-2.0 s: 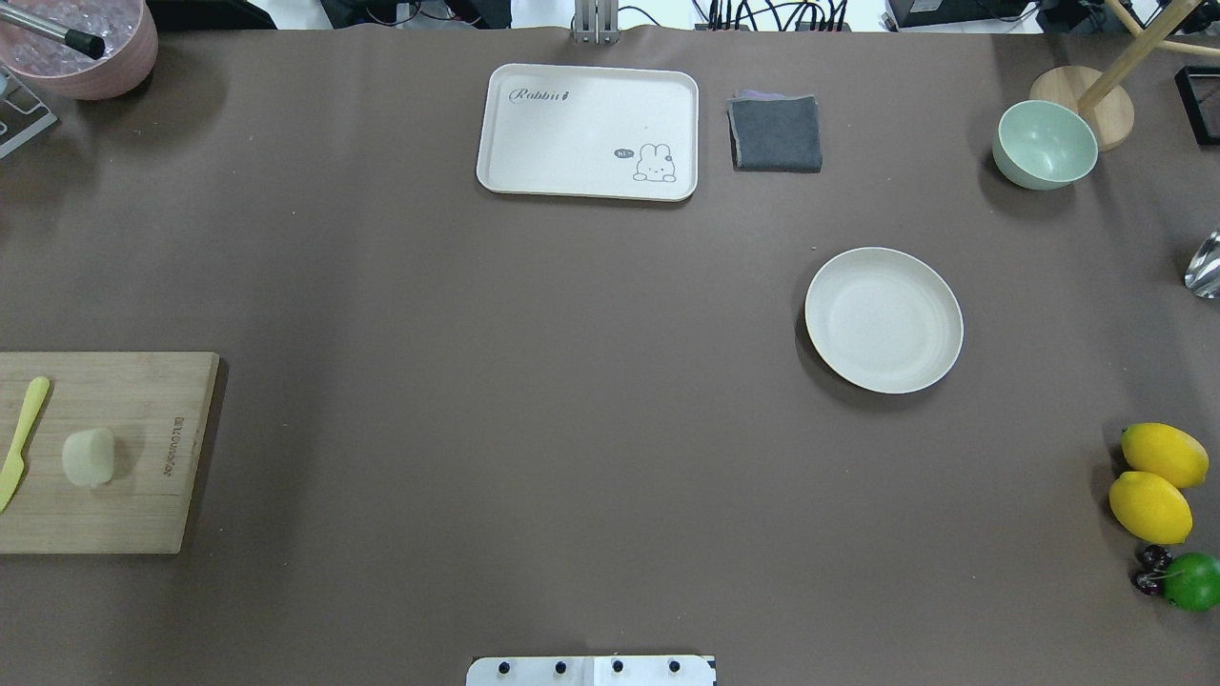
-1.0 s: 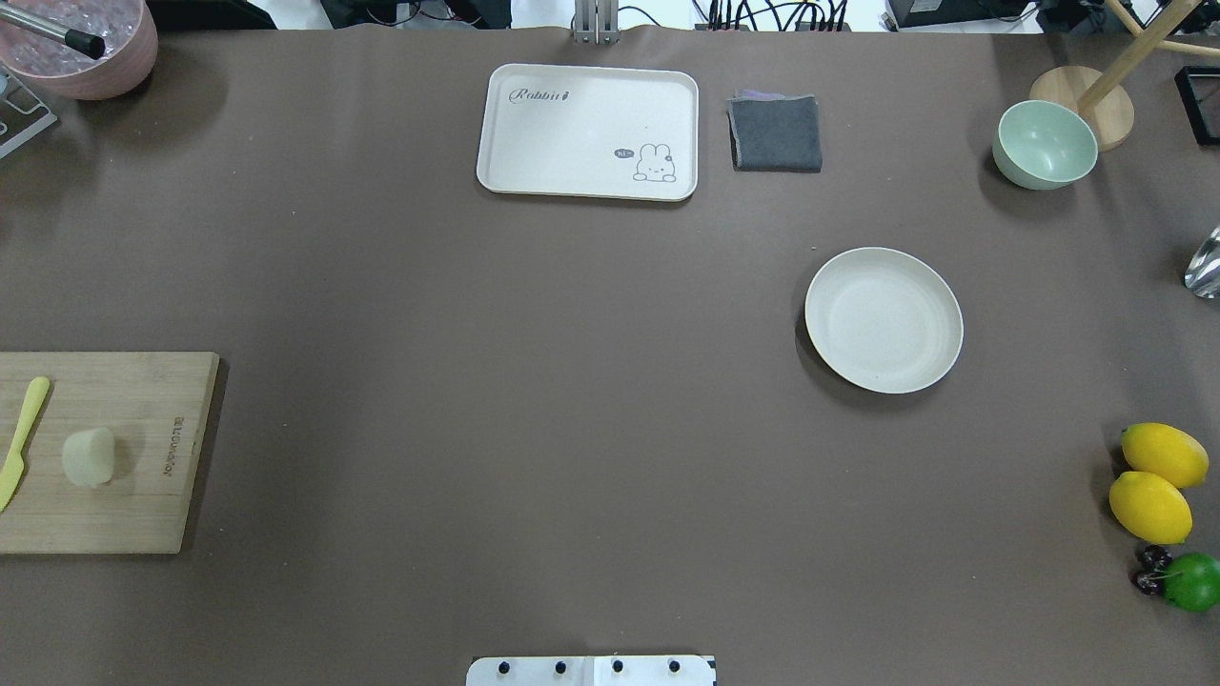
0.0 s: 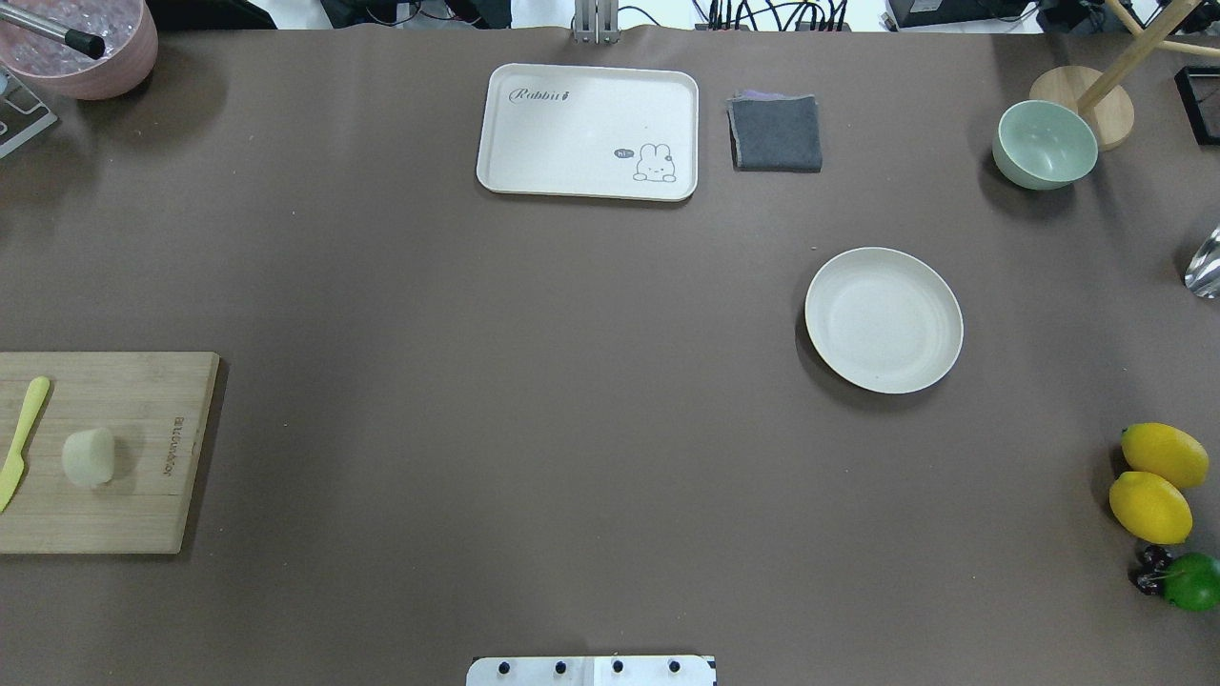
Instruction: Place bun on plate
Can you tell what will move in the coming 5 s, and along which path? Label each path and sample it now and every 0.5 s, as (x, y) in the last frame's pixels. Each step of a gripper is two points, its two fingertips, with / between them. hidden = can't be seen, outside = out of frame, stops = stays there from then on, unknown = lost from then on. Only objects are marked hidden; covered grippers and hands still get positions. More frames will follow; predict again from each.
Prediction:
round white plate: (883, 320) (883, 320) (883, 320) (865, 316) (833, 307) (801, 299) (671, 324) (578, 362) (549, 375) stops
robot's left gripper: outside outside outside outside outside outside outside outside outside outside outside/(57, 269)
robot's right gripper: outside (1039, 290)/(1107, 298) (919, 318)/(981, 328) (927, 336)/(977, 346) (938, 338)/(945, 339) (886, 314)/(889, 315) (746, 337)/(749, 338) (648, 377)/(652, 378) (617, 374)/(640, 381) (706, 295)/(776, 312) (939, 209)/(1012, 217)

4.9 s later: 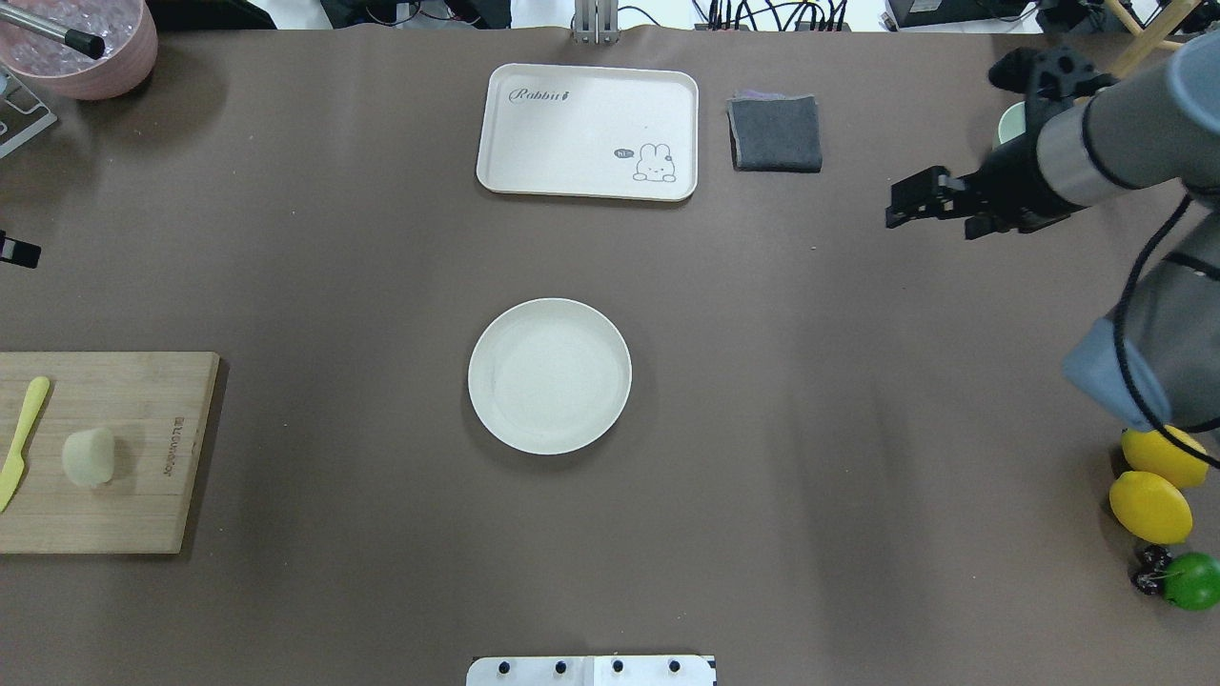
pale steamed bun: (88, 457) (88, 457) (88, 457) (88, 457) (134, 439) (232, 403) (399, 378) (524, 381) (568, 380) (572, 377) (589, 376)
robot's left gripper: outside/(38, 261) (21, 336)/(89, 347) (39, 427)/(108, 436) (59, 457)/(118, 464) (104, 453)/(118, 454) (197, 413)/(204, 414) (399, 375)/(404, 375) (553, 386)/(559, 385) (551, 384)/(583, 381) (532, 376)/(591, 370) (510, 349)/(578, 339)
robot's right gripper: (894, 221)/(967, 230) (1143, 212)/(1216, 209) outside outside outside outside outside stops

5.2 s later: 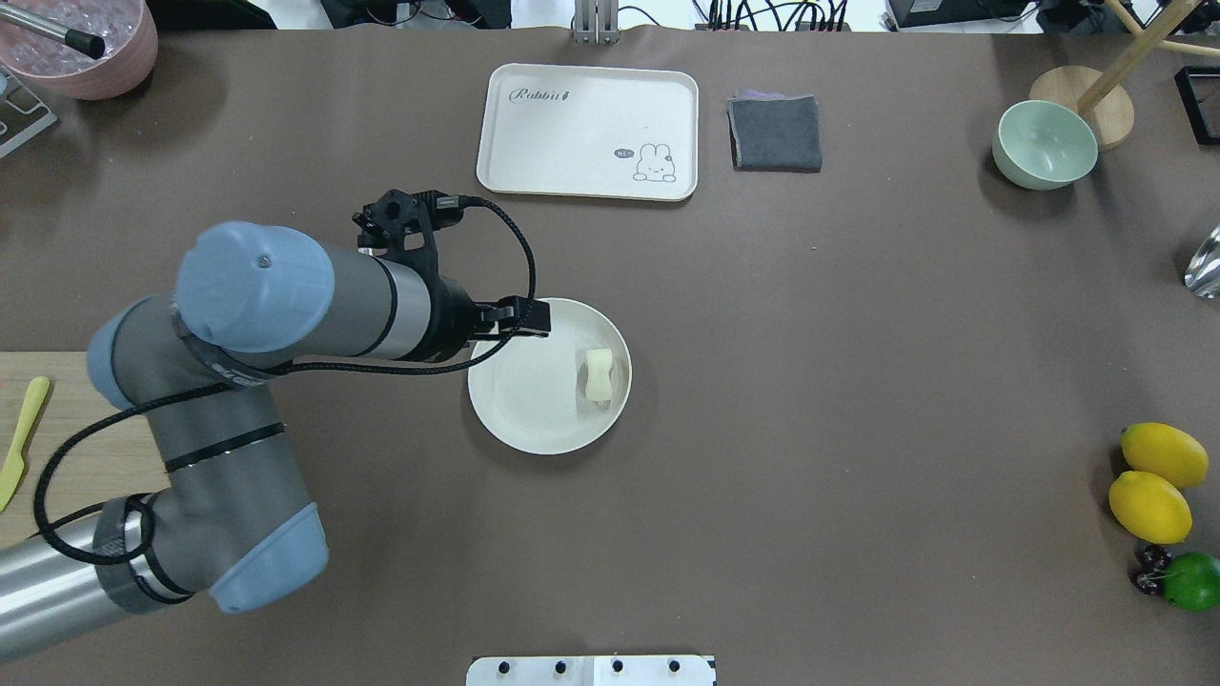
robot's left gripper: (466, 333)/(538, 324) (220, 211)/(300, 222) outside outside outside outside outside outside stops

